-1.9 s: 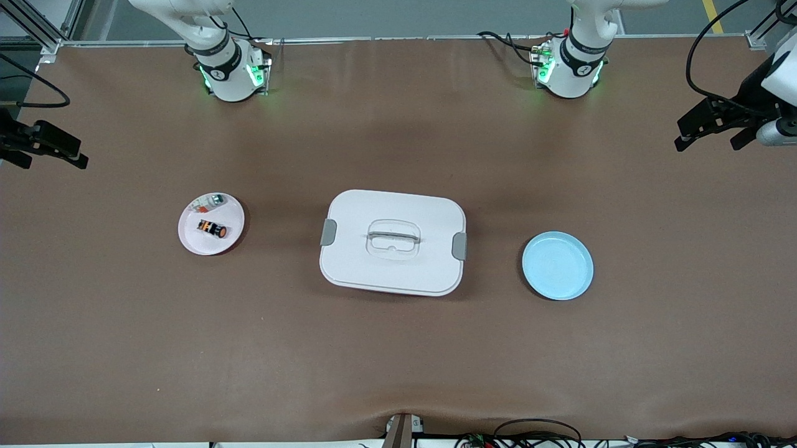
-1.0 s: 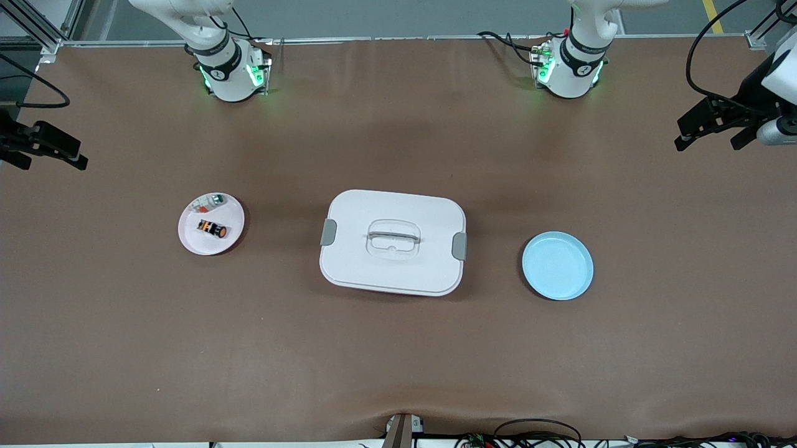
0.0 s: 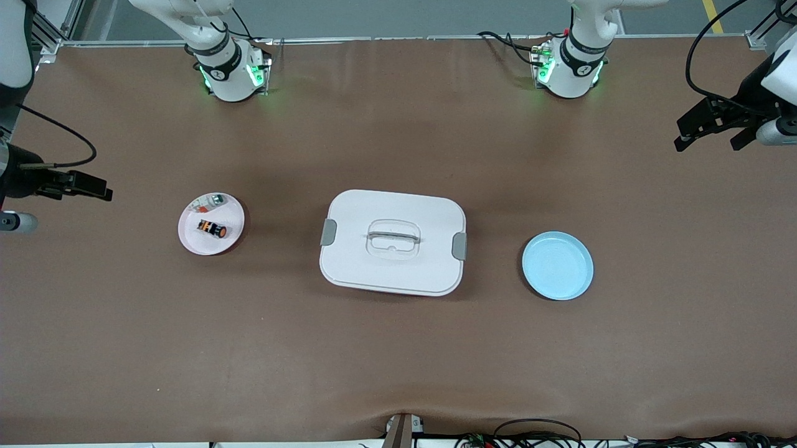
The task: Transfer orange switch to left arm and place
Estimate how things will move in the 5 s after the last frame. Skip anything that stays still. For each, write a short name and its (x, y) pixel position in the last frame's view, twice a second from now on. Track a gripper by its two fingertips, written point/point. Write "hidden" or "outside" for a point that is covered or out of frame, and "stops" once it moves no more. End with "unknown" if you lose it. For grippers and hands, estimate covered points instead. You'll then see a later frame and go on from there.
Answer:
robot's right gripper: (63, 194)/(109, 196) (63, 213)/(106, 215) (104, 232)/(142, 234) (140, 229)/(174, 235) (157, 229)/(189, 234) (170, 230)/(200, 236) (181, 229)/(210, 236) (188, 228)/(216, 235) (191, 226)/(219, 234) stops

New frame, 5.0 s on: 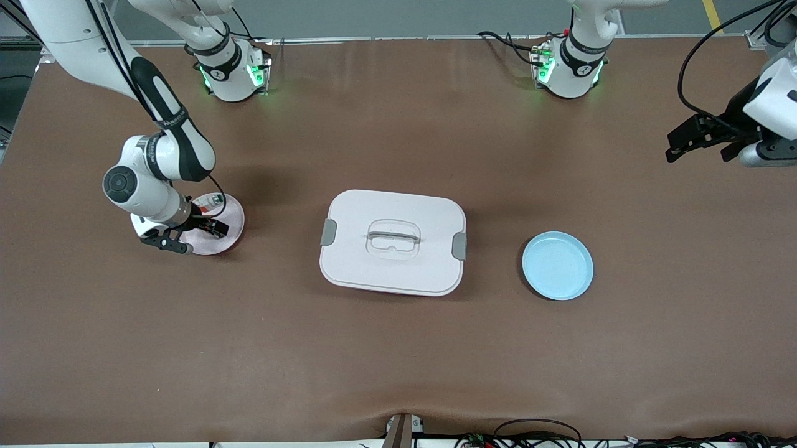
orange and black switch: (213, 229) (213, 229) (215, 227) (217, 225) (233, 223) (266, 217) (308, 206) (356, 194) (381, 193) (406, 191) (416, 190)
robot's left gripper: (670, 159)/(720, 158) (666, 162)/(716, 161) (664, 161)/(714, 161) (661, 163)/(710, 162) (623, 156)/(669, 160) (560, 133)/(594, 147) (496, 137)/(528, 153) (443, 160)/(475, 171) (416, 168)/(447, 177) (400, 176)/(432, 185) (401, 185)/(432, 192)
robot's right gripper: (195, 225)/(223, 232) (199, 226)/(222, 232) (201, 226)/(221, 231) (208, 219)/(227, 227) (216, 209)/(236, 223) (260, 202)/(278, 222) (310, 192)/(322, 220) (361, 181)/(369, 213) (394, 182)/(398, 215) (415, 182)/(416, 216) (427, 174)/(429, 209)

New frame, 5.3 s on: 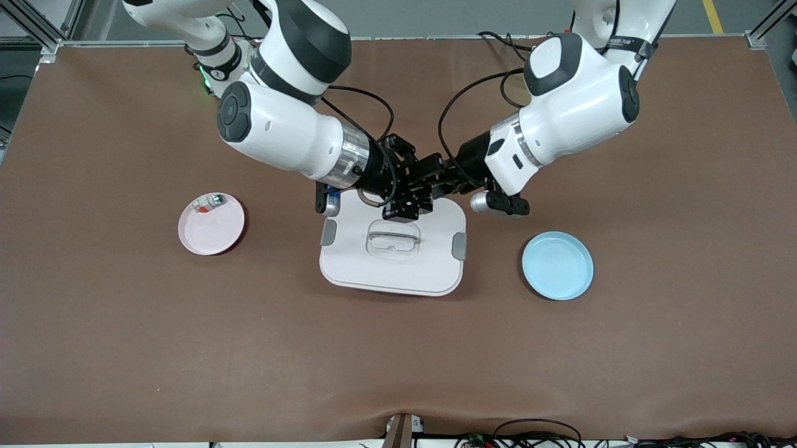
orange and black switch: (420, 189) (420, 190) (421, 190) (429, 195) (480, 182) (527, 183) (567, 203) (583, 222) (584, 241) (581, 254) (572, 259)
robot's left gripper: (401, 187)/(431, 194) (405, 191)/(420, 194) (405, 191)/(420, 194) (410, 191)/(425, 194) (462, 176)/(478, 180) (513, 179)/(532, 177) (554, 205)/(568, 194) (584, 235)/(589, 218) (583, 254)/(583, 238) (584, 265)/(582, 250) (574, 269)/(572, 254)
robot's right gripper: (427, 175)/(429, 209) (429, 176)/(430, 210) (429, 176)/(430, 211) (425, 174)/(426, 220) (401, 176)/(411, 219) (333, 165)/(361, 197) (243, 170)/(283, 184) (188, 194)/(233, 185) (162, 196)/(209, 188) (139, 198)/(187, 192) (90, 201)/(138, 200)

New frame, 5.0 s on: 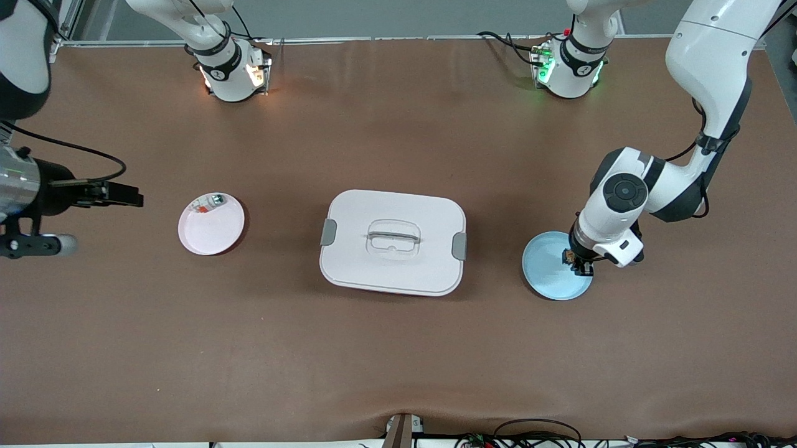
orange and black switch: (573, 259) (564, 261) (562, 263) stops
robot's left gripper: (575, 269)/(573, 254) (564, 271)/(562, 256) (563, 273)/(561, 258) (558, 277)/(557, 262) (561, 285)/(558, 258) (564, 293)/(559, 261) (567, 297)/(562, 263) (569, 274)/(581, 244) (572, 262)/(599, 245) (581, 255)/(617, 252) (610, 241)/(650, 237)
robot's right gripper: (92, 201)/(140, 200) (76, 187)/(128, 185) (66, 184)/(119, 183) (38, 173)/(92, 177) (44, 174)/(96, 179) (50, 167)/(100, 170) (55, 166)/(104, 169) (51, 173)/(101, 175) stops

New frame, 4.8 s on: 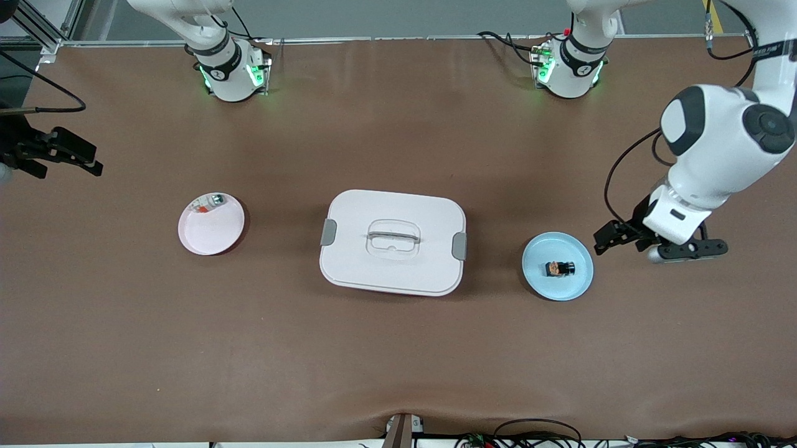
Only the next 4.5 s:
robot's left gripper: (599, 251)/(637, 248) (641, 207)/(686, 203) (658, 190)/(706, 187) (660, 187)/(709, 184) (656, 186)/(705, 183) (648, 185)/(697, 184) (648, 185)/(697, 184) (659, 183)/(708, 181) (666, 170)/(717, 168) (666, 168)/(718, 168)

